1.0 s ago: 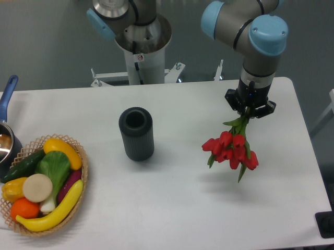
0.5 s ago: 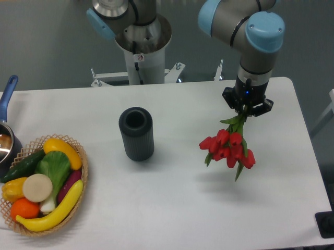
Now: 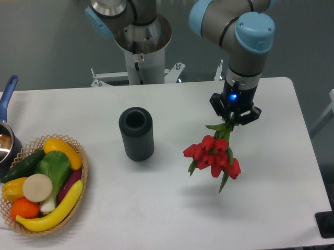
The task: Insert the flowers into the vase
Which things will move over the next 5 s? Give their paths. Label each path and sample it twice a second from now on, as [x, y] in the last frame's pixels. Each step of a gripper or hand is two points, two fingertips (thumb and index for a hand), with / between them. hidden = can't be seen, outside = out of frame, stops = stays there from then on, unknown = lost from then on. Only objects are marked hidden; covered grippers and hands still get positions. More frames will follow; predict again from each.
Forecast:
red tulip bouquet: [214, 154] [201, 158] [179, 157] [167, 149] [161, 128] [155, 107] [137, 91] [124, 86] [120, 89] [119, 95] [114, 100]
gripper: [230, 127]/[230, 127] [214, 135]/[214, 135] [186, 144]/[186, 144] [174, 142]/[174, 142] [166, 126]/[166, 126] [158, 117]/[158, 117] [140, 105]/[140, 105] [129, 101]/[129, 101] [128, 104]/[128, 104] [126, 108]/[126, 108] [123, 114]/[123, 114]

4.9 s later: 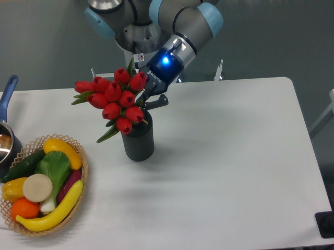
red tulip bouquet: [115, 99] [111, 104] [112, 107] [116, 109] [124, 115] [130, 118] [130, 118] [130, 117] [130, 117] [128, 116] [125, 115]
human hand: outside outside outside outside outside outside outside outside [133, 187]/[118, 175] [142, 166]/[122, 156] [151, 145]/[125, 137]
gripper: [124, 114]/[124, 114] [121, 116]/[120, 115] [124, 121]/[121, 118] [127, 122]/[122, 117] [135, 124]/[127, 117] [147, 126]/[129, 112] [165, 122]/[139, 104] [193, 112]/[164, 97] [231, 97]/[200, 90] [261, 86]/[231, 84] [284, 82]/[255, 79]

